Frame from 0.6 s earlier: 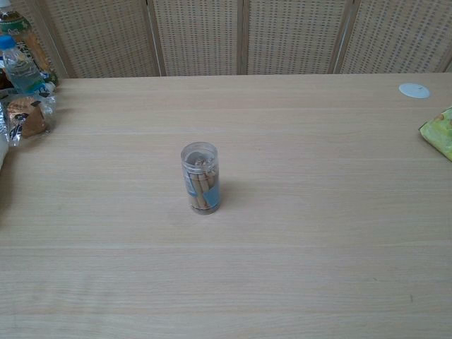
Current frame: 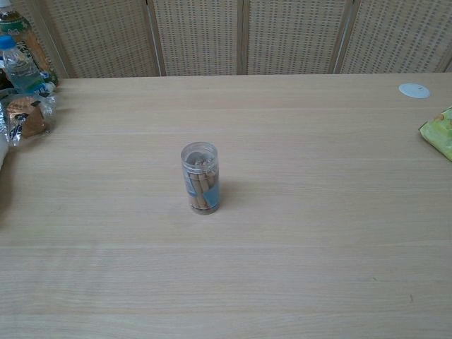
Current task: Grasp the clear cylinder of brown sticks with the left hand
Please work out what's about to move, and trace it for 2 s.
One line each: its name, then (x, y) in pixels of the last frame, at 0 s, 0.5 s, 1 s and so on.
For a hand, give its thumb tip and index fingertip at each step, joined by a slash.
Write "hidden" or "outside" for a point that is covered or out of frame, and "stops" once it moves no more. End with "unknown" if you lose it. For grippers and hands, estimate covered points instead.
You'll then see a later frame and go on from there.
clear cylinder of brown sticks: (201, 178) (201, 178) (201, 178) (201, 178) (200, 164)
left robot hand: outside (64, 173)/(85, 97) (148, 187)/(162, 116) (204, 192)/(209, 131) (223, 177)/(218, 137)

